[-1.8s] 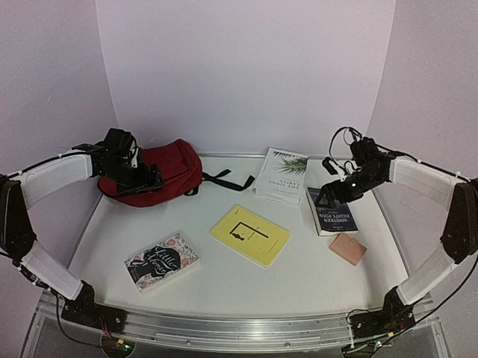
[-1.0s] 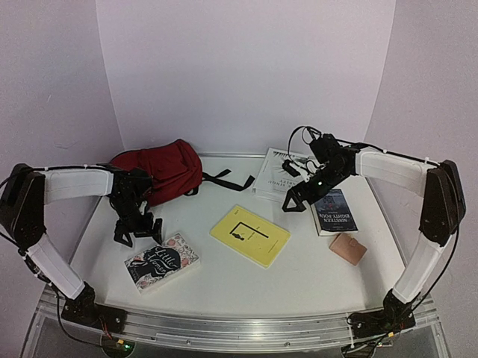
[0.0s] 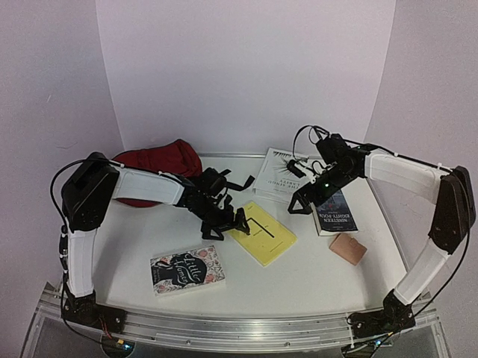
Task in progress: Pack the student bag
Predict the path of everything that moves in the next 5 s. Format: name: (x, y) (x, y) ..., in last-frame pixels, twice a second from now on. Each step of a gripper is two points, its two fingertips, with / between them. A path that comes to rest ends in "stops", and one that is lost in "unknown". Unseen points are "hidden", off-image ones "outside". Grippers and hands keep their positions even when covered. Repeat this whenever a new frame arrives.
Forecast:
red backpack: (152, 174) (152, 174) (152, 174) (152, 174) (152, 174) (152, 174) (154, 174) (166, 174) (178, 175) (188, 176) (188, 177)
floral Little Women book: (187, 270) (187, 270) (187, 270) (187, 270) (206, 260) (237, 244) (262, 231) (267, 231) (272, 231) (276, 231) (276, 231)
thin yellow book: (258, 233) (258, 233) (258, 233) (258, 233) (271, 230) (292, 225) (309, 221) (313, 218) (316, 215) stops
dark Nineteen Eighty-Four book: (332, 211) (332, 211) (332, 211) (332, 211) (334, 210) (339, 209) (343, 207) (345, 206) (347, 204) stops
left gripper: (222, 239)/(249, 233) (153, 210)/(185, 190) (117, 203)/(150, 175) (110, 208)/(144, 177) (108, 205)/(142, 176) (107, 199)/(139, 175) (111, 195)/(140, 175) (139, 200)/(159, 186) (166, 205)/(177, 198) (187, 207)/(192, 205) (188, 199)/(193, 196)
right gripper: (289, 212)/(309, 213) (221, 240)/(243, 242) (163, 270)/(186, 276) (143, 286)/(165, 292) (162, 274)/(184, 281) (195, 253)/(214, 261) (223, 235)/(241, 244) (233, 232)/(251, 238) (242, 228)/(260, 231) (247, 222)/(265, 222) (231, 207)/(249, 207)

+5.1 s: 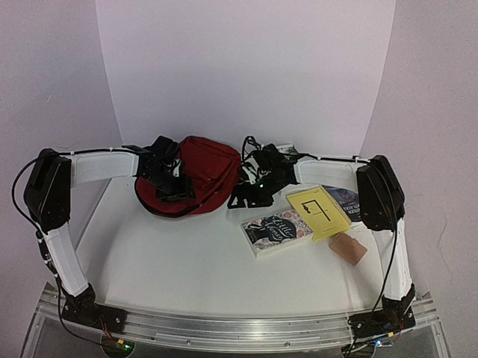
red backpack: (188, 177) (188, 177) (188, 177) (188, 177) (188, 177) (189, 181) (191, 183) (195, 183) stops
left gripper: (190, 199)/(194, 196) (193, 201)/(198, 199) (195, 208)/(198, 206) (194, 210)/(198, 207) (197, 208)/(201, 205) (200, 213)/(204, 210) (202, 217)/(206, 214) (191, 223)/(194, 220) (187, 225)/(190, 222) (193, 225)/(197, 221) (196, 225)/(200, 221)
right gripper: (229, 207)/(247, 207) (224, 203)/(243, 206) (224, 202)/(243, 205) (223, 202)/(243, 205) (218, 202)/(236, 207) (215, 205)/(228, 209) (212, 207)/(222, 211) (228, 198)/(234, 203) (230, 196)/(239, 205) (217, 201)/(235, 216) (213, 213)/(222, 218)

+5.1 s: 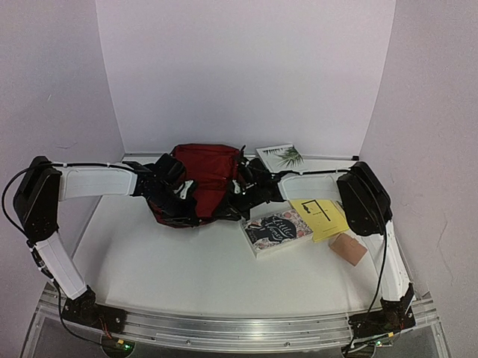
left gripper: (196, 225)/(200, 222) (183, 222)/(187, 218) (178, 220)/(182, 216) (189, 223)/(192, 219) (194, 225)/(197, 222) (187, 225)/(190, 221) (162, 216)/(166, 212) (149, 213)/(155, 209) (136, 212)/(149, 206) (160, 203)/(174, 195) (177, 208)/(187, 200)
right gripper: (213, 215)/(220, 218) (230, 206)/(235, 208) (224, 188)/(231, 193) (213, 196)/(228, 206) (212, 205)/(227, 214) (224, 213)/(230, 216) (226, 210)/(232, 213) (226, 209)/(231, 212) (226, 210)/(231, 213) (215, 192)/(220, 195) (208, 179)/(213, 182)

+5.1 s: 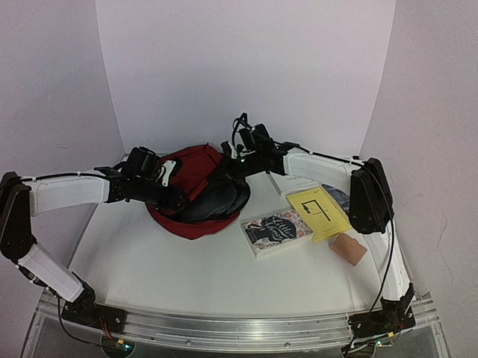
red backpack: (196, 192) (195, 192) (194, 192) (193, 192) (190, 192) (188, 192) (188, 192) (188, 192) (187, 193) stops
left gripper: (179, 209)/(189, 201) (174, 199)/(182, 192) (168, 189)/(175, 182) (163, 180)/(167, 173) (162, 183)/(169, 178) (156, 179)/(170, 172) (155, 168)/(174, 160) (166, 168)/(180, 162) (159, 165)/(178, 156) (152, 161)/(176, 149) (154, 163)/(179, 151)
right gripper: (207, 177)/(212, 181) (207, 181)/(216, 186) (206, 184)/(221, 192) (206, 187)/(225, 198) (209, 198)/(223, 209) (211, 204)/(223, 214) (217, 197)/(230, 207) (222, 191)/(237, 200) (218, 198)/(231, 205) (214, 204)/(225, 210) (228, 195)/(239, 201)

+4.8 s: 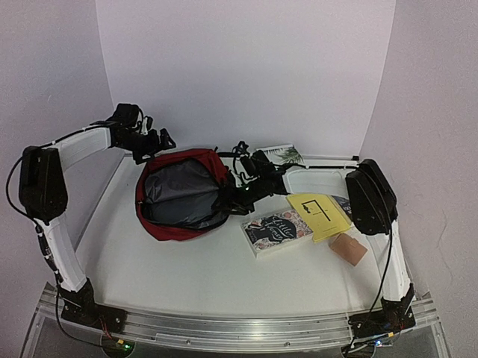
floral Little Women book: (276, 231) (276, 231) (276, 231) (276, 231) (276, 231) (276, 231) (275, 232) (272, 236) (266, 243) (264, 247) (263, 249)
thin yellow book: (319, 213) (319, 213) (319, 213) (319, 213) (319, 213) (319, 213) (317, 214) (316, 218) (313, 226) (311, 229) (310, 230)
white book with palm leaf cover: (288, 170) (288, 170) (288, 170) (288, 170) (288, 170) (287, 170) (285, 171) (279, 173) (271, 179) (270, 179) (272, 172)
left gripper: (148, 160)/(176, 146) (163, 168)/(183, 158) (187, 173)/(202, 166) (218, 172)/(232, 167) (229, 172)/(242, 168) (234, 174)/(248, 171) (236, 173)/(249, 169) (238, 176)/(252, 172) (243, 184)/(256, 179) (246, 188)/(256, 184) (247, 181)/(256, 178)
right gripper: (212, 207)/(222, 213) (252, 178)/(266, 184) (284, 162)/(300, 169) (297, 168)/(313, 174) (294, 170)/(309, 176) (290, 175)/(306, 181) (295, 175)/(310, 181) (293, 178)/(309, 183) (286, 183)/(303, 188) (286, 185)/(302, 191) (289, 175)/(304, 185)

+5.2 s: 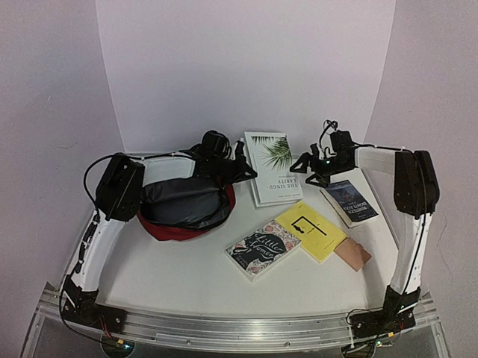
white book with palm leaf cover: (273, 169) (277, 157) (278, 168) (277, 163) (274, 120) (258, 121) (247, 128) (239, 134) (182, 103) (164, 113) (161, 115)
left gripper: (249, 178)/(258, 175) (249, 162)/(258, 158) (249, 172)/(257, 169) (247, 167)/(255, 159) (228, 157)/(236, 149) (229, 154)/(237, 140) (226, 154)/(237, 134) (219, 160)/(227, 149) (171, 135)/(178, 122) (156, 143)/(162, 131) (154, 145)/(158, 132)
right gripper: (290, 170)/(305, 182) (294, 160)/(305, 172) (295, 164)/(307, 177) (295, 161)/(307, 172) (292, 122)/(299, 136) (277, 123)/(284, 138) (264, 130)/(272, 144) (260, 132)/(264, 151) (253, 133)/(264, 146) (229, 168)/(236, 174) (221, 181)/(226, 185)

